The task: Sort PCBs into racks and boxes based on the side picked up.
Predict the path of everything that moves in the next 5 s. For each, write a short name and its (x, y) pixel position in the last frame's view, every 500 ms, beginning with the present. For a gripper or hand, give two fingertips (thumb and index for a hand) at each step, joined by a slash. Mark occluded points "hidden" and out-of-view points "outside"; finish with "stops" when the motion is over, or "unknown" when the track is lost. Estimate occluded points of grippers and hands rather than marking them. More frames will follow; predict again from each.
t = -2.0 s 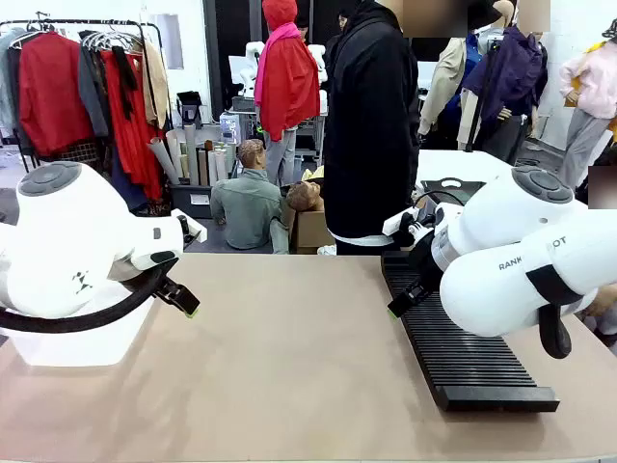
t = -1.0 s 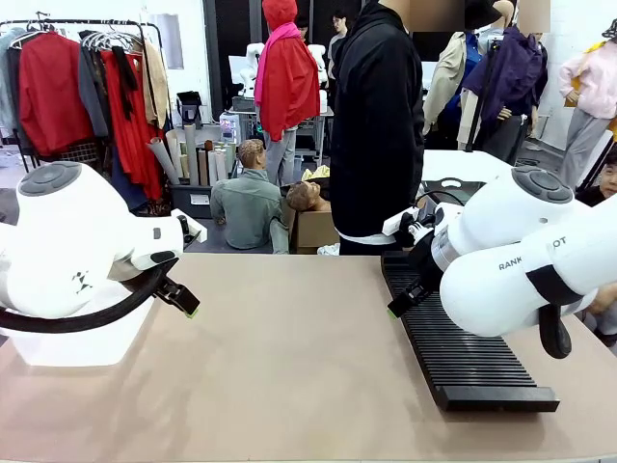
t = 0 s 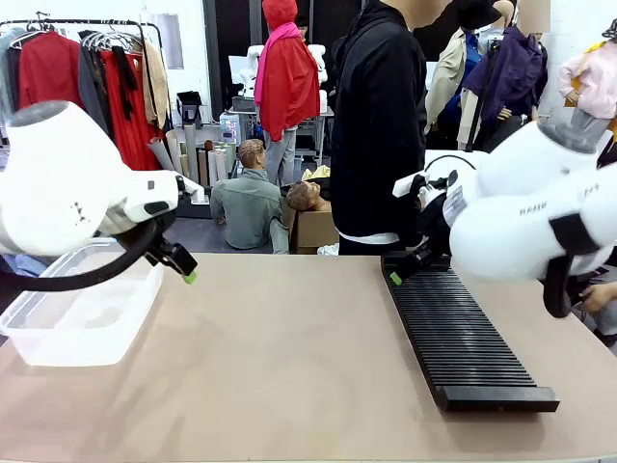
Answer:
black tray: hidden (473, 200) (473, 194) (473, 188) (472, 181) (451, 181) (416, 188) (353, 205) (299, 216) (289, 220) (290, 222)
green circuit board: hidden (484, 208) (483, 202) (482, 195) (481, 188) (453, 187) (405, 197) (326, 213) (265, 220) (256, 224) (268, 216)
green circuit board: hidden (465, 196) (465, 190) (466, 184) (466, 177) (448, 177) (417, 185) (367, 202) (323, 215) (315, 218) (316, 221)
hand on the left: outside outside outside outside (484, 191)/(482, 200) (447, 190)/(443, 198) (380, 197)/(375, 205) (284, 208)/(278, 216) (224, 208)/(214, 217) (261, 214)/(232, 219) (278, 205)/(251, 210)
hand on the right: outside outside outside outside (436, 162)/(442, 159) (438, 163)/(445, 160) (427, 169)/(435, 167) (398, 187)/(406, 186) (367, 205)/(375, 208) (358, 209)/(366, 212) (359, 211)/(367, 214)
robot's left gripper: (194, 282)/(162, 265) (171, 237)/(140, 230) (128, 191)/(110, 206) (72, 172)/(60, 197) (54, 158)/(43, 186) stops
robot's right gripper: (426, 260)/(395, 278) (442, 227)/(416, 234) (478, 213)/(459, 202) (531, 190)/(519, 168) (565, 186)/(558, 159) (585, 193)/(584, 163) stops

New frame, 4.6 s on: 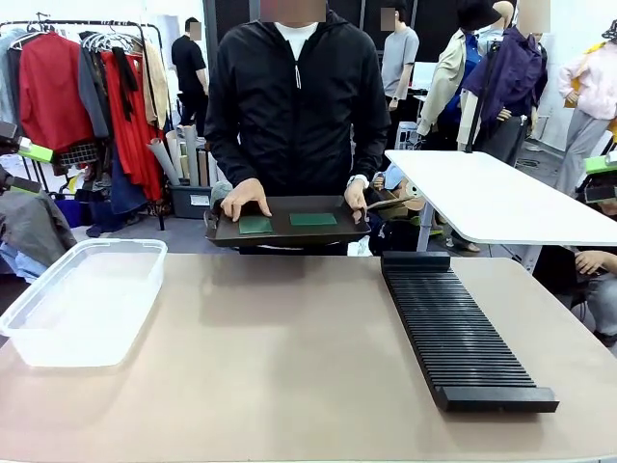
black tray: (287, 221) (290, 223) (293, 225) (295, 226) (293, 227) (290, 230) (290, 232) (291, 232) (296, 234) stops
green circuit board: (255, 225) (271, 214) (287, 203) (297, 203) (294, 214) (287, 218) (285, 220) (282, 222) (280, 225) (277, 227) (273, 229)
green circuit board: (313, 219) (316, 221) (319, 223) (321, 225) (319, 226) (316, 228) (316, 229) (317, 230) (321, 231) stops
hand on the left: (269, 215)/(235, 220) (281, 202)/(255, 207) (293, 190)/(275, 194) (301, 188)/(288, 191) (299, 198)/(285, 199) (291, 201)/(276, 202) (289, 203)/(274, 204) (286, 205)/(271, 206) (285, 209)/(269, 210) (283, 210)/(266, 211) (279, 212)/(263, 212)
hand on the right: (357, 209)/(364, 212) (360, 212)/(367, 214) (363, 214)/(370, 217) (364, 215)/(372, 219) (361, 216)/(370, 219) (357, 215)/(367, 218) (356, 215)/(366, 218) (358, 215)/(367, 218) (364, 218)/(373, 221) stops
robot's left gripper: (50, 158)/(40, 186) (50, 158)/(40, 186) (50, 158)/(40, 186) (50, 158)/(40, 186) (53, 162)/(44, 191) (82, 186)/(78, 216) (107, 203)/(108, 231) (135, 216)/(142, 244) (165, 221)/(173, 249) (186, 218)/(195, 243) (208, 213)/(217, 237)

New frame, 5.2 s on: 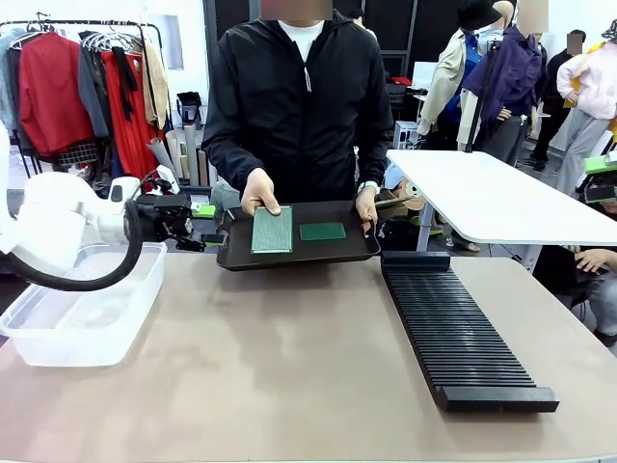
green circuit board: (272, 230) (266, 234) (264, 237) (264, 240) (265, 240) (264, 238) (264, 238) (264, 238) (264, 238) (252, 231) (210, 216)
hand on the left: (278, 212)/(261, 212) (272, 217)/(255, 216) (271, 220)/(254, 218) (270, 222)/(254, 220) (270, 223)/(254, 221) (269, 222)/(253, 220) (269, 222)/(253, 220) (271, 215)/(257, 217) (272, 205)/(263, 212) (225, 218)/(215, 224) (222, 237)/(215, 245)
robot's left gripper: (217, 215)/(227, 240) (239, 222)/(247, 247) (256, 228)/(264, 253) (260, 227)/(265, 248) (266, 233)/(268, 242) (267, 239)/(267, 239) (267, 239)/(267, 240) (267, 239)/(267, 240) (267, 239)/(267, 240) (255, 232)/(255, 233) (214, 216)/(214, 217)

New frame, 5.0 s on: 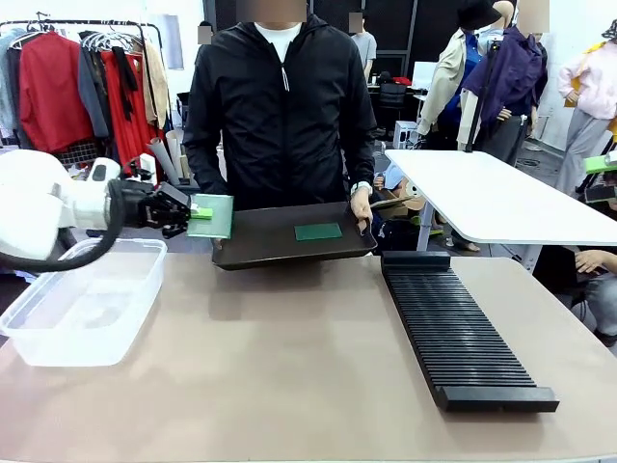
green circuit board: (210, 216) (163, 220) (116, 225) (103, 241) (99, 259) (97, 276) (103, 288) (107, 298) (109, 301) (105, 308) (102, 314)
hand on the left: (222, 237)/(215, 245) (224, 229)/(217, 236) (226, 222)/(218, 227) (225, 219)/(218, 223) (224, 217)/(216, 221) stops
hand on the right: (361, 217)/(370, 221) (365, 217)/(375, 220) (370, 216)/(380, 220) (370, 215)/(379, 219) (368, 214)/(377, 217) (366, 213)/(376, 216) (365, 211)/(375, 214) (364, 210)/(374, 213) (363, 209)/(374, 215) (345, 203)/(368, 217) (308, 206)/(349, 219)
robot's left gripper: (214, 216)/(214, 217) (153, 218)/(153, 219) (117, 222)/(116, 223) (95, 244)/(94, 245) (98, 258)/(97, 258) (100, 276)/(99, 276) (105, 291)/(104, 291) (111, 299)/(110, 299) (114, 298)/(108, 302) (116, 281)/(94, 292) (115, 275)/(82, 290)

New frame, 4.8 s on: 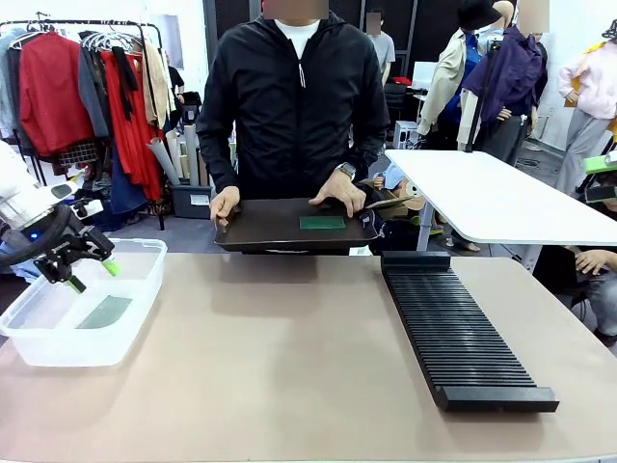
green circuit board: (322, 223) (322, 226) (322, 228) (324, 223) (329, 220) (328, 214) (322, 205) (310, 190) (303, 195) (292, 215) (292, 212)
hand on the right: (310, 203)/(350, 215) (304, 212)/(348, 224) (301, 220)/(347, 230) (313, 217)/(344, 220) (332, 214)/(328, 207) (326, 207)/(331, 205) (317, 198)/(329, 200) (303, 184)/(315, 188) (299, 188)/(311, 191) (289, 205)/(302, 205) (290, 201)/(303, 202)
robot's left gripper: (116, 275)/(85, 291) (114, 263)/(80, 277) (115, 267)/(81, 281) (115, 267)/(81, 281) (120, 236)/(96, 257) (105, 180)/(107, 214) (103, 161)/(109, 195) stops

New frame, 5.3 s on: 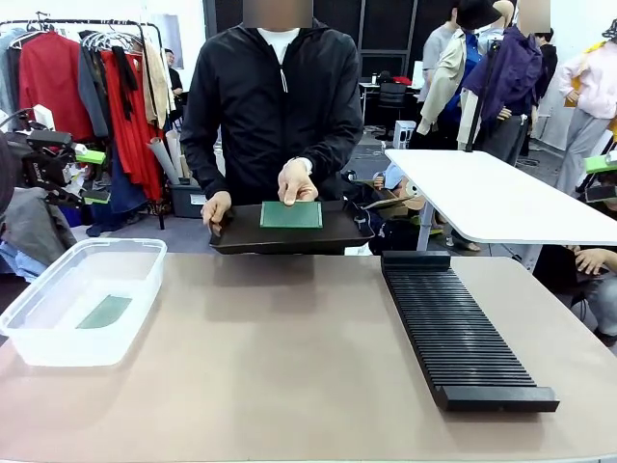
black tray: (290, 228) (294, 229) (295, 229) (303, 230) (305, 231) stops
green circuit board: (291, 214) (297, 215) (300, 214) (308, 219) (309, 222) (312, 223) (316, 224) (320, 223) (321, 224) stops
hand on the left: (214, 221)/(205, 224) (216, 221)/(207, 224) (218, 219)/(209, 223) (225, 221)/(216, 225) stops
hand on the right: (288, 204)/(302, 204) (294, 205)/(307, 205) (298, 204)/(310, 204) (306, 207)/(317, 207) (307, 210)/(319, 210) (310, 212)/(321, 211) (314, 212)/(325, 211) (316, 211)/(327, 210) (317, 213)/(328, 211) stops
robot's right gripper: (588, 196)/(587, 166) (577, 203)/(575, 173) (541, 210)/(541, 180) (505, 219)/(505, 190) (467, 223)/(469, 193) (435, 223)/(441, 194) (407, 234)/(415, 207) (391, 236)/(400, 210) (376, 238)/(382, 213) (361, 233)/(366, 208) (346, 235)/(351, 208)

